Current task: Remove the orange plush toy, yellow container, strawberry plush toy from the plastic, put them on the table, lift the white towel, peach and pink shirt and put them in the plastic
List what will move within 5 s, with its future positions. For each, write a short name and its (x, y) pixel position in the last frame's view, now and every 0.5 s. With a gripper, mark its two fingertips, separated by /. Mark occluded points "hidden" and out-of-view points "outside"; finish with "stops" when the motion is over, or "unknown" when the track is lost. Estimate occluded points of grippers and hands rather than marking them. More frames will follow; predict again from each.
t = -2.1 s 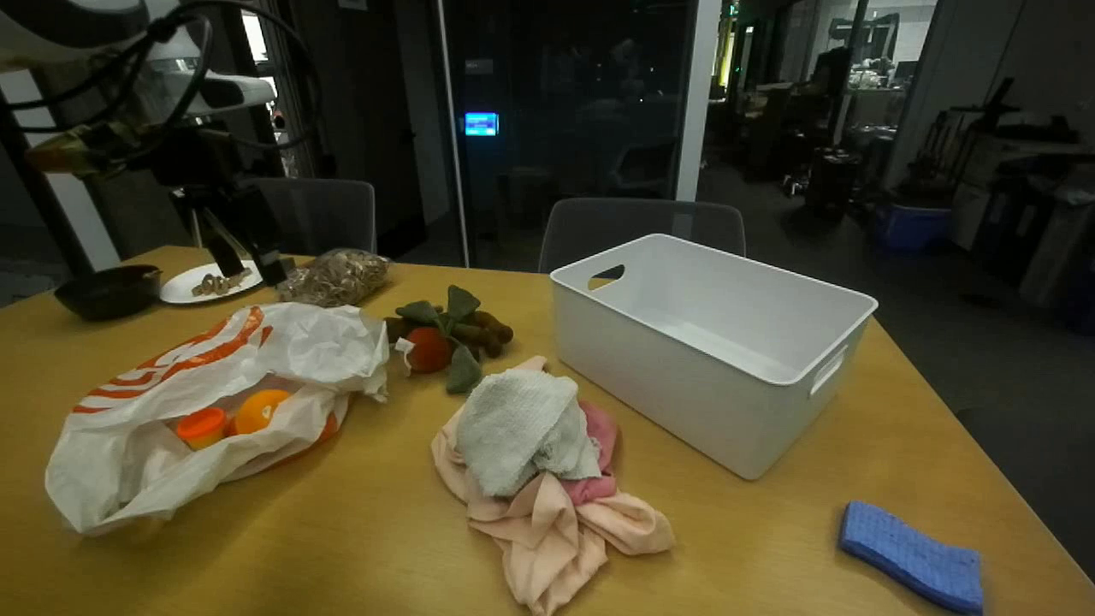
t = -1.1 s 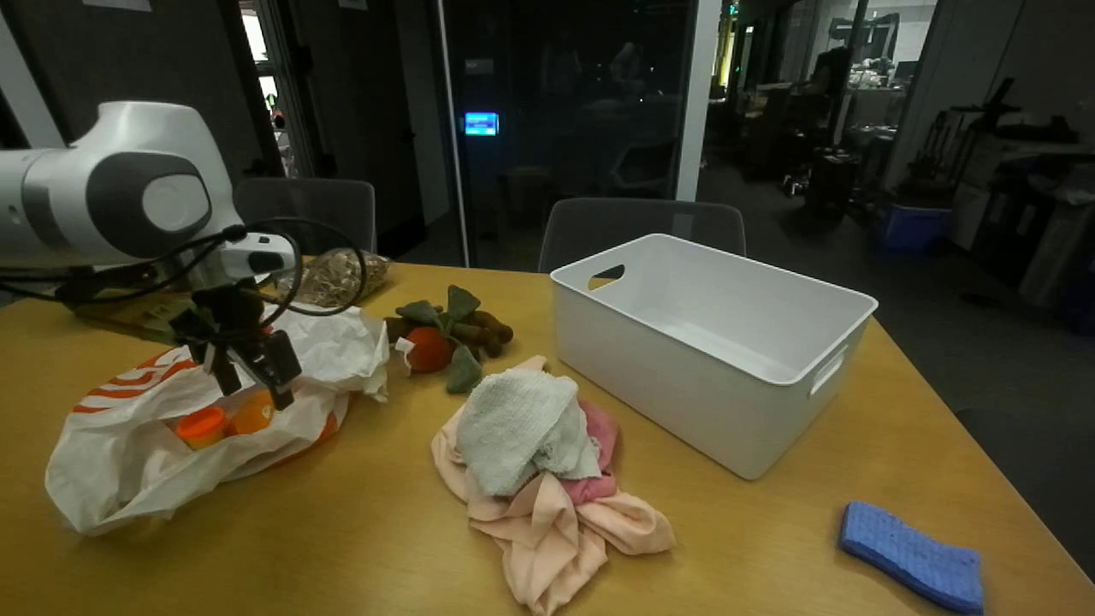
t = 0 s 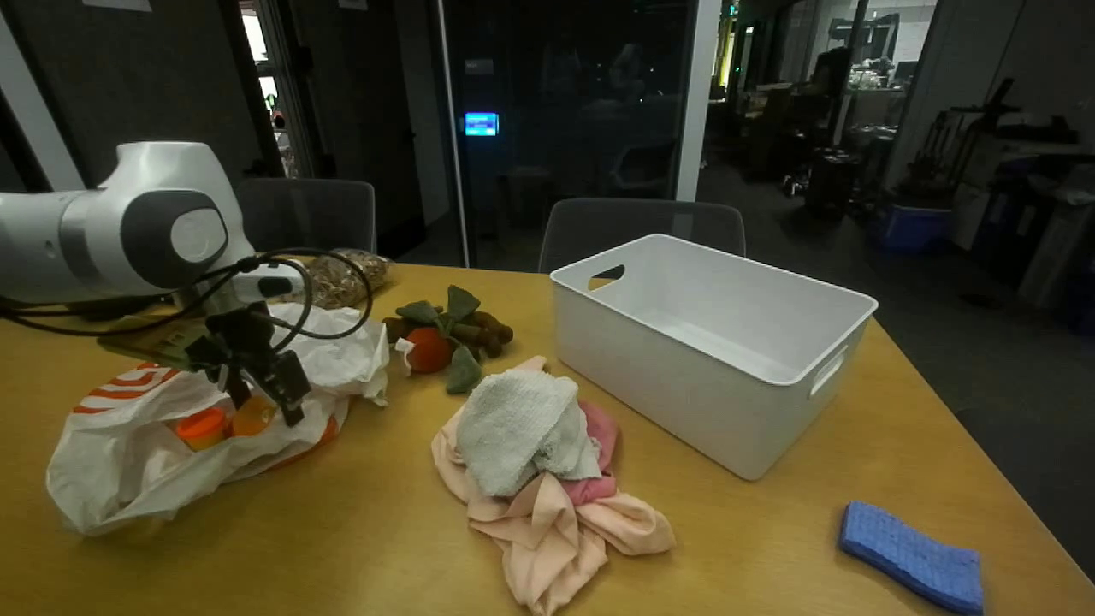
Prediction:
orange plush toy: (262, 418) (260, 419) (257, 419) (260, 415) (262, 409) (243, 395) (323, 393) (393, 434) (412, 446) (397, 447) (357, 456)
gripper: (295, 421)/(248, 409) (265, 415)/(216, 406) (260, 424)/(211, 415) (264, 432)/(237, 426) (258, 421)/(231, 414) (225, 401)/(199, 391) (293, 403)/(278, 385) (378, 451)/(366, 431) (406, 467)/(395, 448) (365, 438)/(344, 412) (254, 407)/(213, 387)

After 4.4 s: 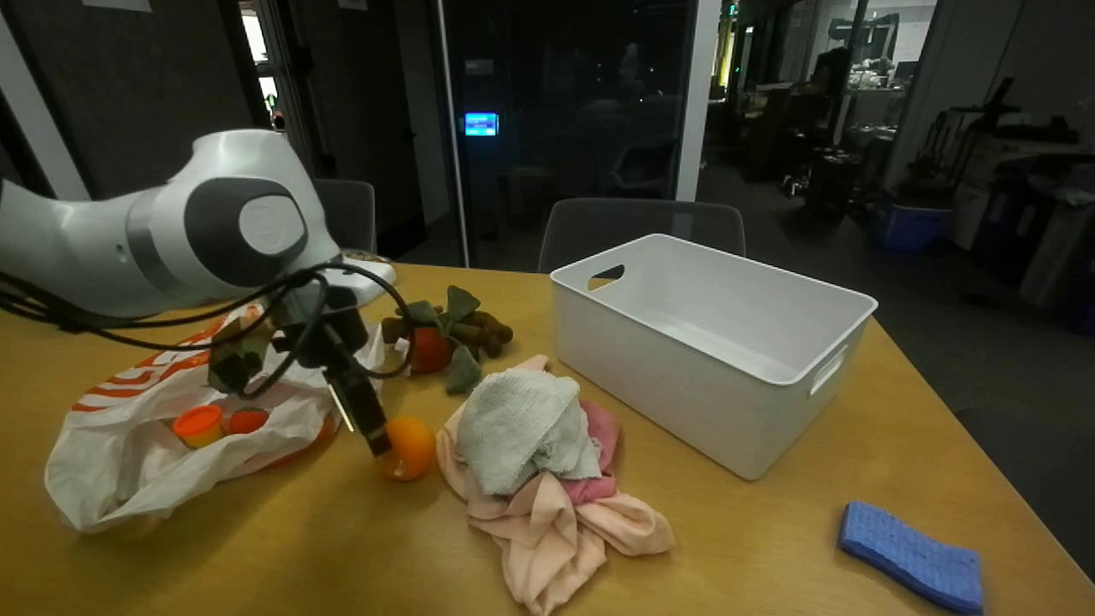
orange plush toy: (404, 448) (368, 446) (315, 493) stops
yellow container with orange lid: (200, 428) (200, 428) (200, 428) (198, 427) (196, 425) (196, 423) (232, 401) (276, 388) (339, 412) (357, 437) (371, 427)
gripper: (384, 451)/(367, 424) (272, 408)/(235, 386) (236, 420)/(179, 406) (242, 436)/(175, 427) (218, 440)/(182, 437) (202, 426)/(197, 426) (212, 404)/(206, 403) (278, 388)/(273, 386) (338, 419)/(335, 416) (354, 446)/(349, 439) (350, 425)/(329, 399)

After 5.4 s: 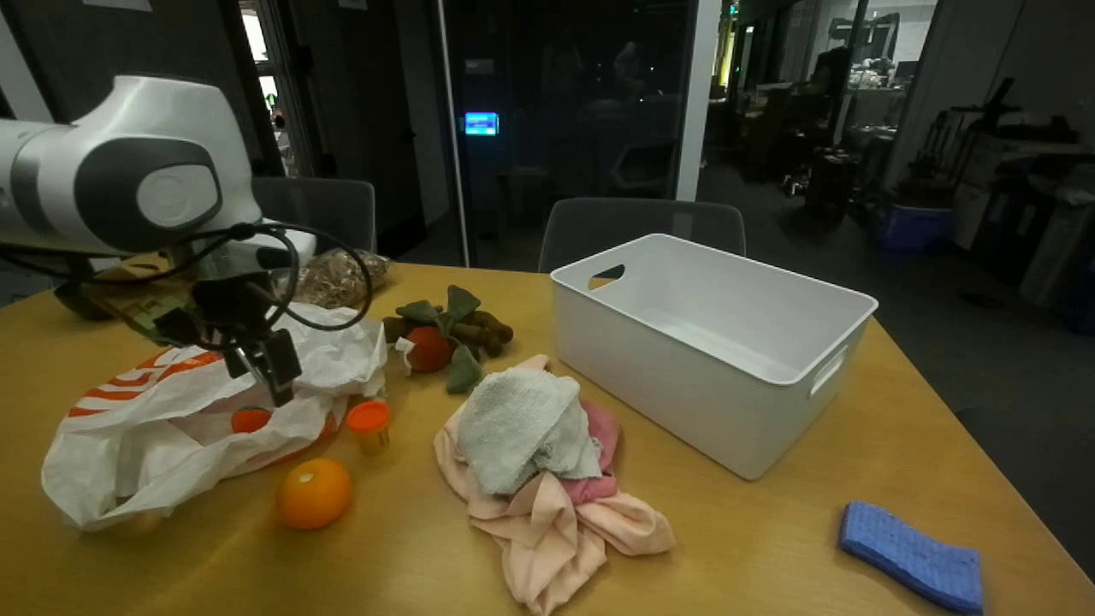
red strawberry plush toy: (250, 423) (250, 423) (250, 425) (250, 423) (250, 423) (249, 423) (239, 410) (241, 386) (323, 372) (369, 420) (394, 457)
gripper: (284, 402)/(243, 377) (259, 426)/(208, 411) (269, 438)/(211, 440) (267, 419)/(207, 432) (279, 414)/(220, 425) (275, 424)/(242, 429) (254, 430)/(222, 434) (254, 381)/(227, 381) (343, 373)/(325, 366) (380, 435)/(370, 422) (401, 456)/(389, 437)

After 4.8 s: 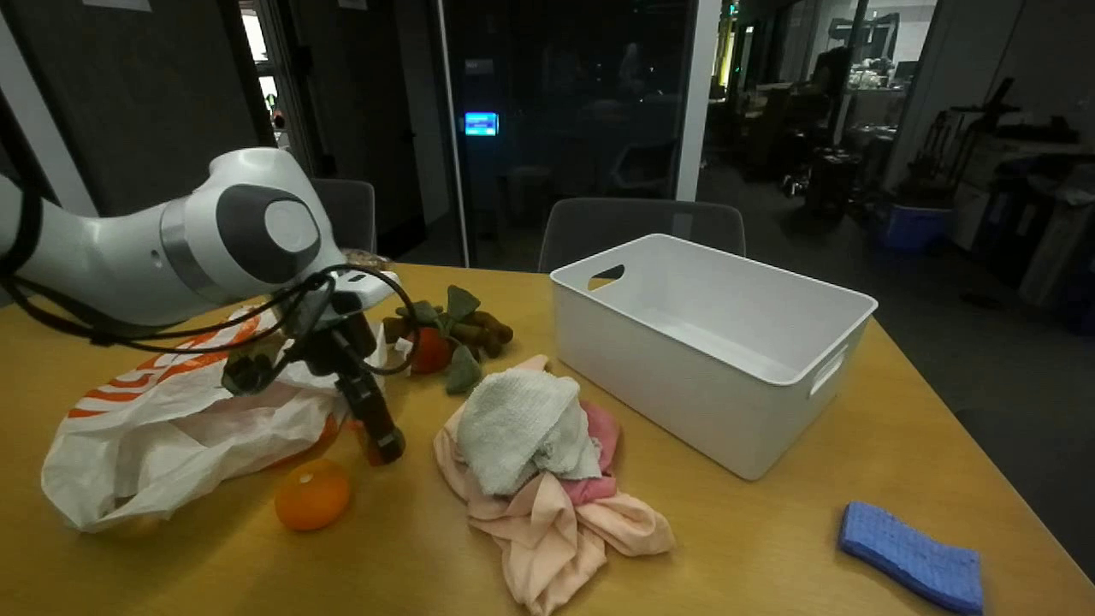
red strawberry plush toy: (381, 448) (412, 469) (417, 465) stops
white towel: (524, 429) (524, 429) (524, 429) (524, 429) (524, 429) (524, 429) (524, 429) (526, 428) (529, 423) (525, 390) (498, 317)
gripper: (393, 458)/(384, 444) (402, 442)/(387, 417) (395, 368)/(385, 344) (399, 367)/(394, 340) (420, 378)/(425, 348) (484, 406)/(492, 375) (514, 421)/(516, 393) (524, 423)/(524, 403) (526, 415)/(526, 411) (526, 370)/(526, 367) (497, 287)/(497, 283)

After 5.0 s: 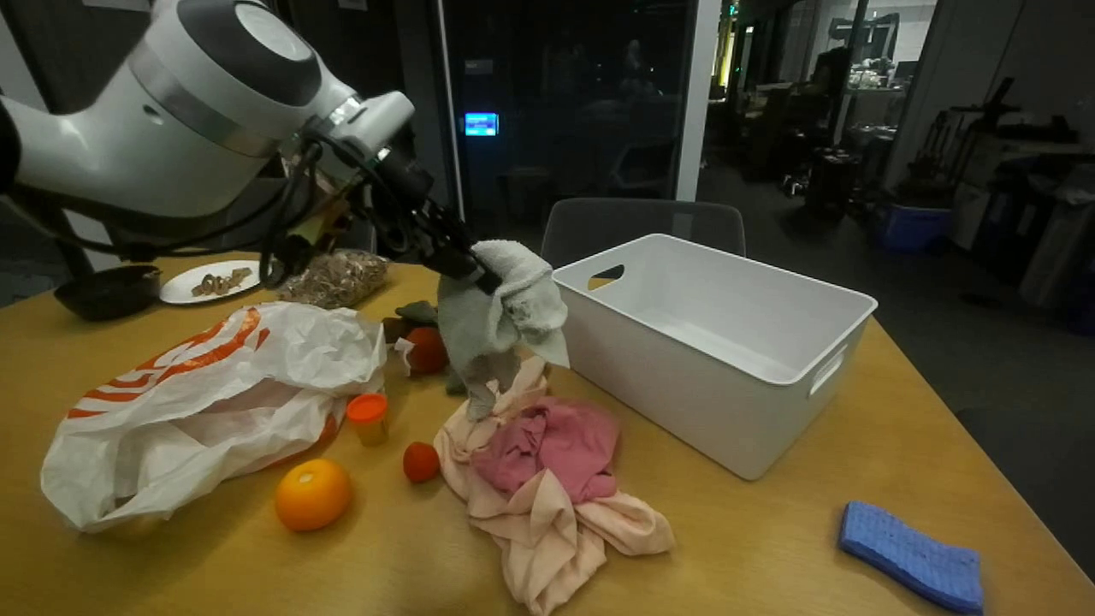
white towel: (498, 317) (409, 308) (324, 331) (284, 349) (258, 387) (234, 429) (219, 427) (236, 414) (227, 429) (190, 423) (191, 423)
white and orange plastic bag: (212, 407) (212, 407) (212, 407) (212, 407) (209, 409) (206, 412) (206, 414) (207, 416) (201, 416) (178, 416) (176, 413)
gripper: (497, 287)/(497, 283) (410, 270)/(408, 266) (327, 287)/(324, 283) (281, 305)/(277, 302) (262, 348)/(258, 345) (238, 421)/(233, 420) (214, 405)/(209, 405) (232, 391)/(226, 391) (222, 424)/(216, 423) (177, 404)/(170, 404) (184, 403)/(176, 402)

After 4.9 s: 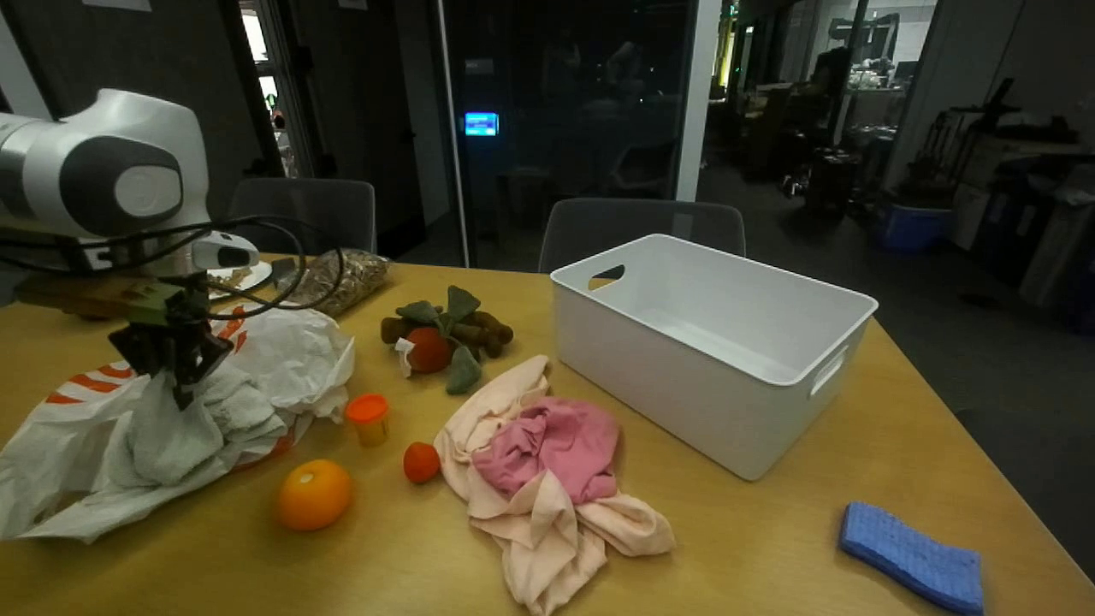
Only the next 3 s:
gripper: (185, 406)/(177, 405) (174, 371)/(166, 370) (183, 409)/(175, 408) (191, 425)/(174, 423) (212, 387)/(153, 380) (285, 347)/(221, 335) (343, 349)/(290, 337)

